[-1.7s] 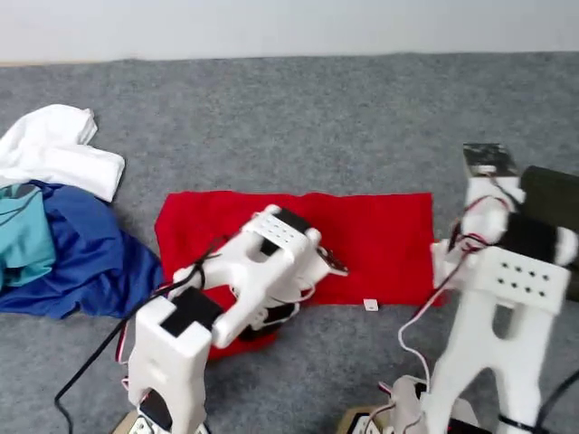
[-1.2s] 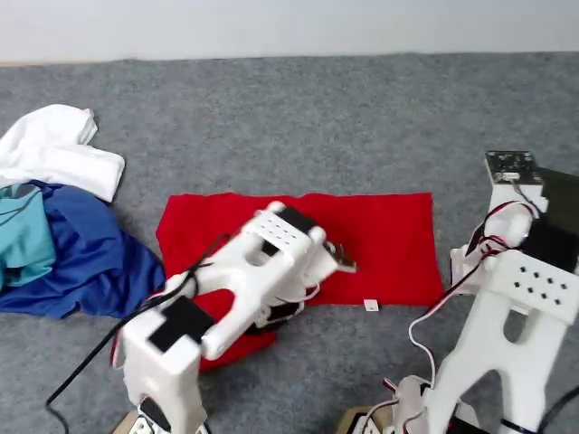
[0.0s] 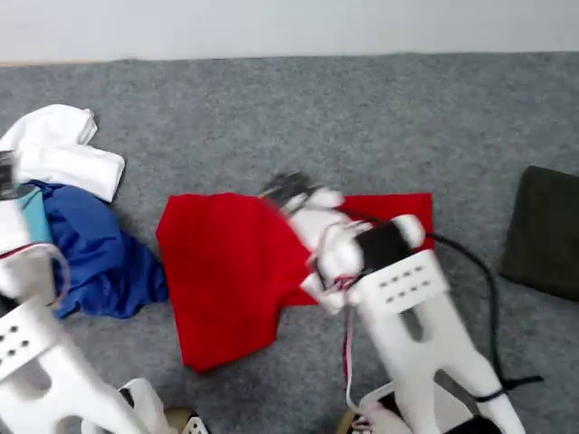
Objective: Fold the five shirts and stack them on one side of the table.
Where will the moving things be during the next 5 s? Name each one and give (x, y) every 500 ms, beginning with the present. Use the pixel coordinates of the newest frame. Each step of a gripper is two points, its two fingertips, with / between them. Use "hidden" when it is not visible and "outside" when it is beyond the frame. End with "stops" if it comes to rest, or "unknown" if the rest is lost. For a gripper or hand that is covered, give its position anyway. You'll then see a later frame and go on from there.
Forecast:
red shirt: (285, 262) (285, 262) (285, 262) (285, 262) (288, 260) (292, 257) (295, 254) (298, 249) stops
left gripper: (27, 285)/(42, 280) (11, 299)/(24, 293) (5, 305)/(17, 298) (5, 305)/(17, 298) (6, 306)/(19, 299) stops
right gripper: (313, 286)/(325, 277) (251, 326)/(260, 309) (218, 353)/(223, 331) (215, 353)/(217, 343) (213, 332)/(215, 325) (211, 306)/(213, 300) (209, 280)/(211, 275) (208, 252)/(212, 245) (211, 231)/(219, 218) (187, 252)/(200, 233) (185, 275)/(191, 264)

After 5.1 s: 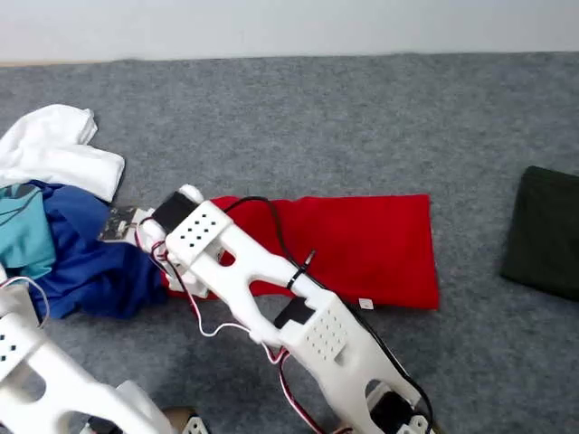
left gripper: (9, 307)/(22, 301) (14, 307)/(27, 301) (14, 307)/(27, 301) (14, 307)/(27, 301) (14, 307)/(27, 301) (14, 307)/(27, 301) (14, 307)/(27, 301) (14, 307)/(27, 301) (12, 301)/(24, 295) (40, 283)/(52, 281) (40, 284)/(53, 282)
right gripper: (185, 279)/(190, 270) (199, 249)/(204, 241) (199, 232)/(210, 217) (188, 263)/(198, 249) (204, 249)/(210, 240) (213, 231)/(221, 220) (218, 242)/(228, 229) (208, 258)/(216, 247) (215, 220)/(225, 209) (284, 192)/(299, 182) (335, 211)/(354, 204)

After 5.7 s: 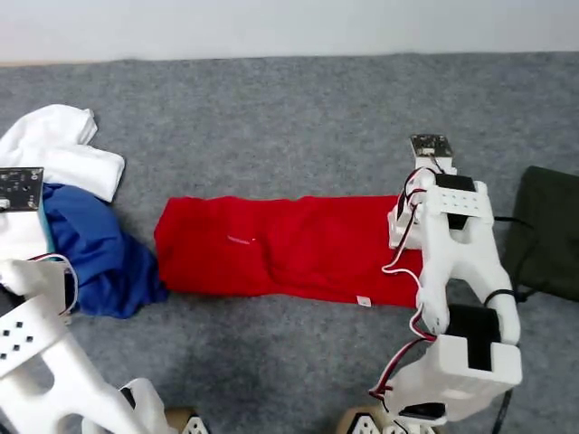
red shirt: (299, 248) (299, 248) (299, 247) (302, 244) (325, 245) (351, 246) (337, 245) (310, 242) (289, 238) (286, 237) (283, 236)
right gripper: (407, 238)/(432, 236) (417, 251)/(432, 251) (425, 249)/(431, 250) (433, 239)/(438, 240) (460, 241)/(465, 242) (473, 237)/(479, 239) (418, 211)/(424, 211) (333, 199)/(338, 196) (243, 213)/(249, 209) (228, 203)/(238, 195) (213, 193)/(227, 180)

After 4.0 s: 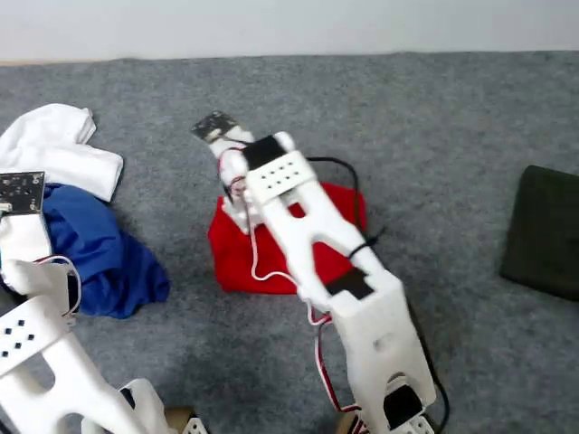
red shirt: (289, 238) (286, 237) (283, 236) (280, 236) (280, 235) (280, 235) (280, 235) (278, 236) (277, 237) (276, 238) (270, 247)
left gripper: (44, 286)/(57, 284) (47, 286)/(59, 285) (49, 287)/(61, 285) (51, 288)/(63, 287) (54, 290)/(66, 289) (56, 291)/(67, 289) (56, 291)/(68, 289) (61, 290)/(73, 288) (69, 289)/(81, 288) stops
right gripper: (243, 213)/(249, 209) (228, 203)/(238, 195) (213, 193)/(227, 180) (236, 213)/(249, 201) (252, 236)/(262, 228) (236, 237)/(245, 230) (256, 237)/(262, 231) (218, 283)/(223, 277) (226, 225)/(232, 219) (235, 248)/(241, 241) (187, 253)/(192, 247)

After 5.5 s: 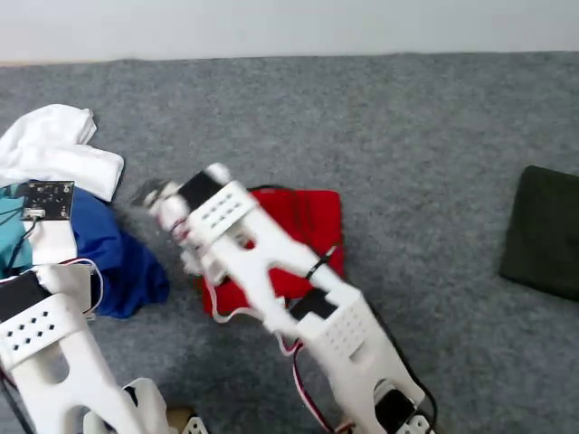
right gripper: (207, 277)/(212, 270) (213, 253)/(218, 246) (291, 232)/(298, 228) (271, 196)/(278, 191) (221, 208)/(226, 203) (225, 182)/(230, 177) (241, 175)/(247, 169) (312, 230)/(319, 226) (316, 263)/(333, 258) (306, 254)/(328, 248) (309, 267)/(334, 259)

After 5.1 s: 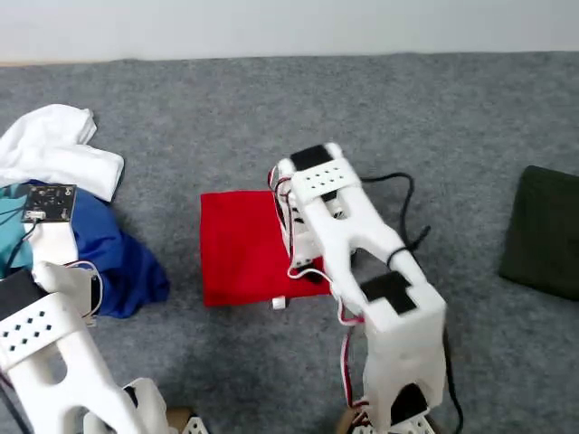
red shirt: (271, 246) (271, 248) (271, 248) (271, 248) (273, 247) (280, 242) (294, 225) (302, 215) stops
right gripper: (311, 272)/(336, 264) (312, 269)/(329, 262) (302, 248)/(325, 240) (318, 257)/(337, 251) (325, 262)/(333, 259) (341, 245)/(348, 242) (353, 217)/(359, 212) (358, 187)/(366, 179) (351, 155)/(367, 144) (359, 145)/(378, 142) (365, 156)/(385, 159)

